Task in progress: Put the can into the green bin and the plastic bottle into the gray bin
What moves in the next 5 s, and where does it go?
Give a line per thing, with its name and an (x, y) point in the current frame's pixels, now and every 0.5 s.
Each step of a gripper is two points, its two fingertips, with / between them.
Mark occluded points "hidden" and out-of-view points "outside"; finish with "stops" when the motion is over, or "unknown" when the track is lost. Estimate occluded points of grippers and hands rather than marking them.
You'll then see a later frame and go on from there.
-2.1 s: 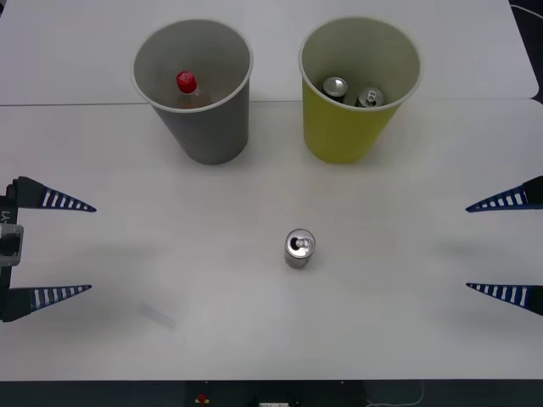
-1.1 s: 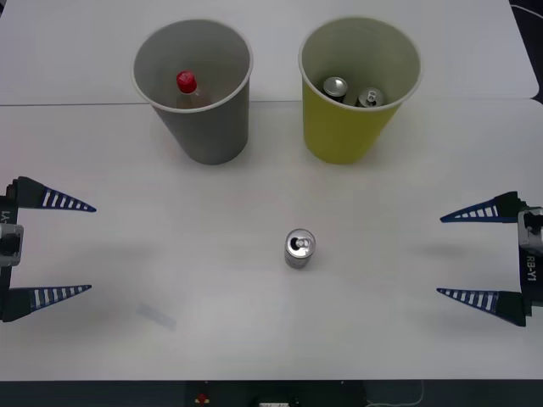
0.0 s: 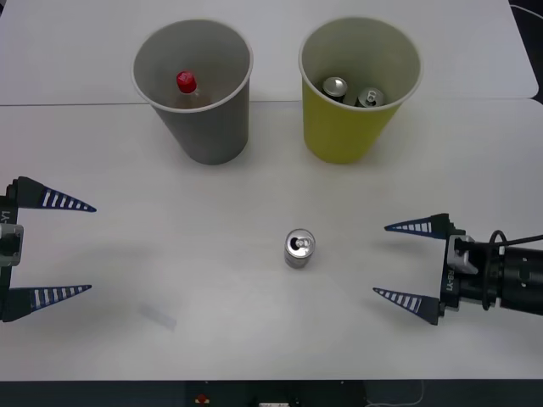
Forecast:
black and silver can: (299, 249) (299, 249) (299, 249) (299, 247) (300, 245) (301, 243) (310, 242) (324, 229) (351, 212) (390, 166) (431, 115)
robot's right gripper: (376, 287)/(386, 231) (339, 280)/(354, 229) (310, 275)/(328, 227) (287, 268)/(306, 220) (286, 254)/(295, 232) (289, 242)/(289, 239) (295, 242)/(296, 240) (309, 227)/(310, 225) (334, 212)/(335, 210) (384, 179)/(385, 178) (430, 127)/(431, 126)

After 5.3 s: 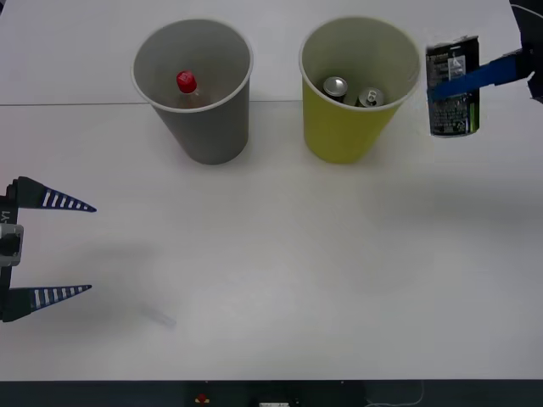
black and silver can: (453, 87) (426, 49) (394, 36) (358, 82) hidden hidden hidden hidden hidden hidden hidden
robot's right gripper: (433, 86)/(434, 85) (407, 49)/(409, 48) (379, 36)/(382, 36) (356, 44)/(385, 30) (359, 52)/(389, 29) (384, 86)/(400, 49) (410, 125)/(413, 72) (431, 168)/(426, 105) (444, 218)/(437, 149) (452, 259)/(444, 186) (457, 279)/(450, 205)

